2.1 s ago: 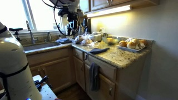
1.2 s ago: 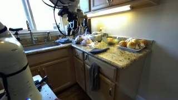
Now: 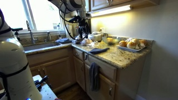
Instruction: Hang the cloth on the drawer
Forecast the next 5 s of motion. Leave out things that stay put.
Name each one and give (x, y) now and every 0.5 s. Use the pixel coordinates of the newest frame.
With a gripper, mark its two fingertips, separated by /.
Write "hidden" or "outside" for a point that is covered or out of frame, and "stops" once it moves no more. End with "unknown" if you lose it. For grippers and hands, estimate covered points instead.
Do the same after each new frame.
blue cloth pot holder: (98, 51) (98, 51) (98, 51) (98, 51) (98, 51) (98, 51) (98, 51) (98, 51) (97, 51) (96, 50) (94, 50)
gripper: (87, 38)/(82, 38) (94, 41)/(89, 40) (95, 41)/(90, 40) (99, 44)/(93, 43) (103, 45)/(97, 44) (104, 45)/(98, 44) (106, 48)/(99, 48) (106, 50)/(102, 49) (105, 50)/(104, 50) (104, 49)/(103, 49) (98, 46)/(98, 46)

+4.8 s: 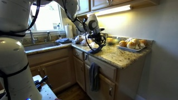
blue cloth pot holder: (95, 50) (92, 49) (91, 49) (88, 50) (81, 52) (76, 55) (75, 58) (74, 59) (72, 63) (74, 66) (76, 67)
gripper: (101, 47)/(100, 47) (95, 46)/(94, 46) (94, 46)/(94, 46) (91, 45)/(91, 45) (82, 45)/(81, 45) (78, 48)/(78, 48) (78, 50)/(77, 50) (77, 51)/(77, 51) (75, 55)/(74, 55) (78, 58)/(77, 58) (79, 58)/(79, 58)

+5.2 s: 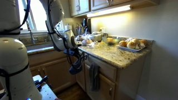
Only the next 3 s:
blue cloth pot holder: (76, 67) (78, 68) (79, 69) (80, 70) (81, 70) (86, 70) (85, 70)
gripper: (80, 59)/(79, 59) (79, 63)/(79, 63) (80, 63)/(80, 63) (83, 63)/(82, 63) (82, 63)/(81, 63) (83, 63)/(80, 62) (82, 60)/(76, 58)

